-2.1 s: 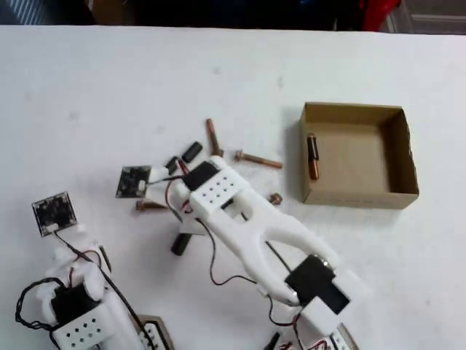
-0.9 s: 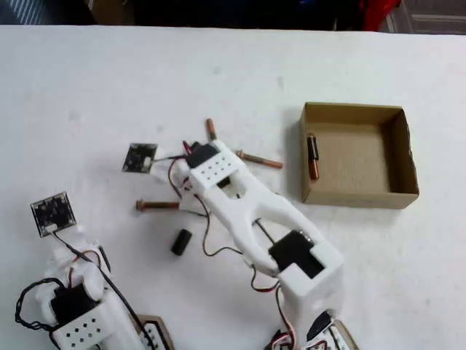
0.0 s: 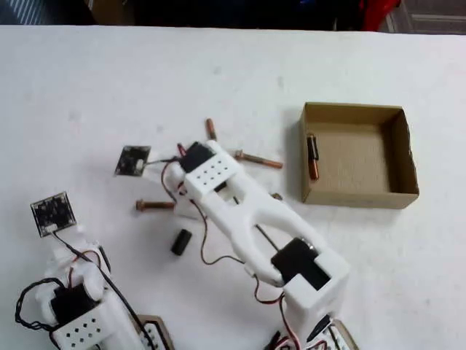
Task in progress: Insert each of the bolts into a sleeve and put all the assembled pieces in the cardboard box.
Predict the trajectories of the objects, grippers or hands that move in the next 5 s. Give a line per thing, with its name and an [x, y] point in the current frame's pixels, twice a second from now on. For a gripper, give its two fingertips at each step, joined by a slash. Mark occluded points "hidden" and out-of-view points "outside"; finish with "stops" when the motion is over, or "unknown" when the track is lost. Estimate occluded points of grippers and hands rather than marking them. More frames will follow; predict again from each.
black sleeve: hidden hidden hidden hidden hidden hidden [235, 160] [253, 192] [258, 198] [259, 196] [267, 193]
left gripper: [85, 246]/[91, 244] [85, 246]/[91, 244] [85, 246]/[91, 244] [85, 246]/[91, 244] [85, 246]/[91, 244] [85, 246]/[91, 244] [85, 246]/[91, 244] [85, 246]/[91, 244] [89, 243]/[94, 241] [93, 240]/[99, 238] [109, 234]/[115, 233]
right gripper: [205, 209]/[215, 184] [208, 209]/[216, 192] [208, 209]/[214, 197] [209, 207]/[215, 196] [211, 202]/[218, 192] [226, 174]/[235, 165] [230, 164]/[241, 154] [248, 195]/[261, 185] [252, 202]/[266, 192] [251, 199]/[266, 190] [258, 196]/[274, 187]

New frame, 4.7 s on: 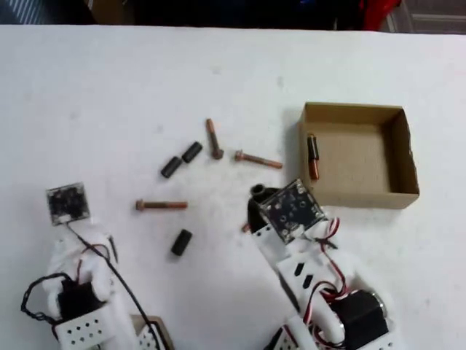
black sleeve: [259, 195] [268, 192] [265, 188] [261, 184] [255, 178] stops
copper bolt: [161, 206] [161, 206] [161, 206] [161, 206] [161, 206] [161, 206] [161, 206] [161, 205] [161, 201] [156, 206] [151, 204]
left gripper: [95, 238]/[100, 236] [116, 231]/[121, 230] [118, 223]/[124, 223] [120, 216]/[126, 217] [123, 206]/[134, 206] [137, 205]/[162, 202] [145, 208]/[177, 198] [142, 213]/[172, 194] [143, 210]/[171, 193] [144, 204]/[157, 196] [144, 196]/[154, 194]
right gripper: [251, 198]/[267, 189] [260, 194]/[276, 185] [255, 189]/[272, 180] [251, 184]/[267, 176] [245, 177]/[261, 169] stops

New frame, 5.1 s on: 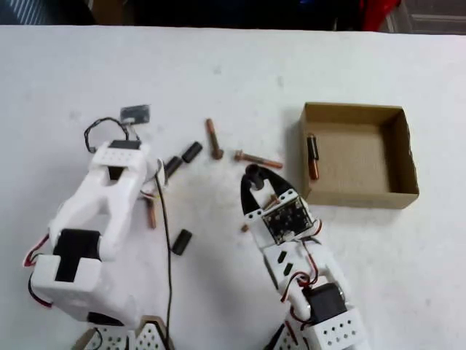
black sleeve: [255, 176] [255, 176] [255, 176] [255, 176] [255, 176] [237, 186] [231, 180] [208, 194] [208, 194] [211, 193] [215, 192]
copper bolt: [150, 203] [146, 201] [146, 199] [147, 195] [152, 171] [155, 127] [165, 120] [168, 127] [181, 131] [191, 136] [201, 141]
left gripper: [143, 195]/[154, 194] [143, 190]/[155, 195] [144, 188]/[155, 194] [146, 184]/[157, 189] [152, 158]/[164, 163] [148, 125]/[165, 126] [157, 120]/[174, 122] [162, 125]/[180, 127] [173, 128]/[192, 132] [184, 134]/[202, 138] [194, 139]/[212, 144]
right gripper: [245, 175]/[260, 167] [245, 175]/[260, 167] [245, 175]/[260, 167] [245, 175]/[260, 167] [245, 175]/[260, 167] [227, 186]/[241, 177] [220, 179]/[236, 171] [197, 194]/[211, 182] [197, 194]/[211, 182] [201, 192]/[215, 181] [204, 190]/[218, 179]

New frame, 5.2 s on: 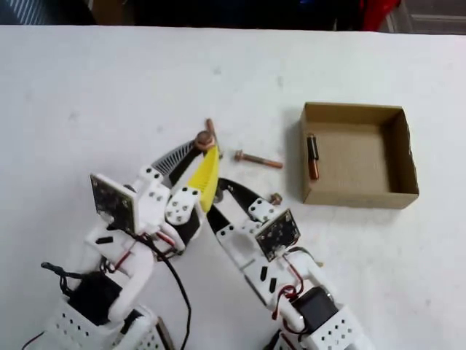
copper bolt: [205, 143] [207, 147] [208, 159] [209, 175] [214, 180] [217, 187] [218, 190] [219, 193] stops
left gripper: [198, 141]/[216, 146] [201, 144]/[218, 150] [202, 154]/[218, 161] [203, 171]/[220, 176] [206, 169]/[232, 180] [188, 155]/[222, 167] [143, 150]/[164, 154] [119, 180]/[123, 181] [118, 197]/[122, 198] [129, 199]/[133, 201] [135, 202]/[138, 203]

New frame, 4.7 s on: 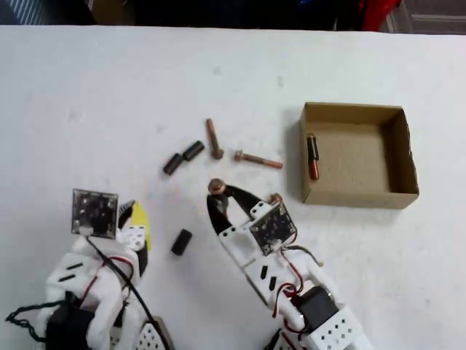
black sleeve: [220, 198] [220, 198] [224, 198] [254, 191] [283, 178] [310, 151] hidden hidden hidden hidden hidden
copper bolt: [220, 195] [220, 195] [223, 195] [253, 186] [282, 173] [310, 147] [333, 149] [332, 147] hidden hidden hidden
left gripper: [133, 201]/[137, 202] [136, 203]/[139, 204] [140, 217]/[144, 218] [142, 230]/[147, 231] stops
right gripper: [209, 195]/[226, 185] [209, 195]/[226, 185] [213, 194]/[230, 185] [243, 186]/[261, 180] [272, 172]/[291, 167] [301, 148]/[318, 144] [325, 142]/[340, 140] [325, 140]/[341, 139] [318, 135]/[337, 134] [311, 129]/[334, 128] [290, 133]/[315, 127]

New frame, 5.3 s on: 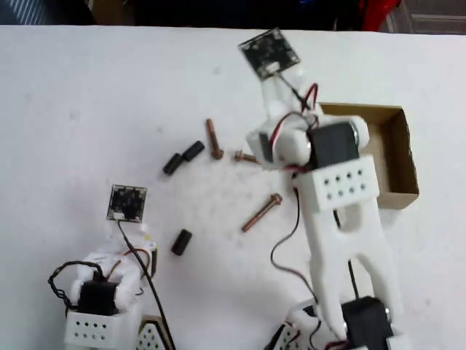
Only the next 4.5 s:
left gripper: [141, 233]/[146, 233] [141, 233]/[146, 233] [141, 233]/[146, 233] [133, 233]/[138, 233] [114, 237]/[120, 236] [98, 241]/[103, 239] [98, 241]/[103, 239] [97, 241]/[103, 239] [83, 246]/[89, 244] [83, 246]/[89, 244]
right gripper: [263, 142]/[290, 131] [232, 166]/[257, 147] [251, 190]/[278, 168] [240, 203]/[265, 182] [221, 219]/[240, 189] [199, 238]/[212, 195] [188, 241]/[195, 197] [188, 241]/[193, 193] [183, 237]/[186, 187] [189, 232]/[196, 185]

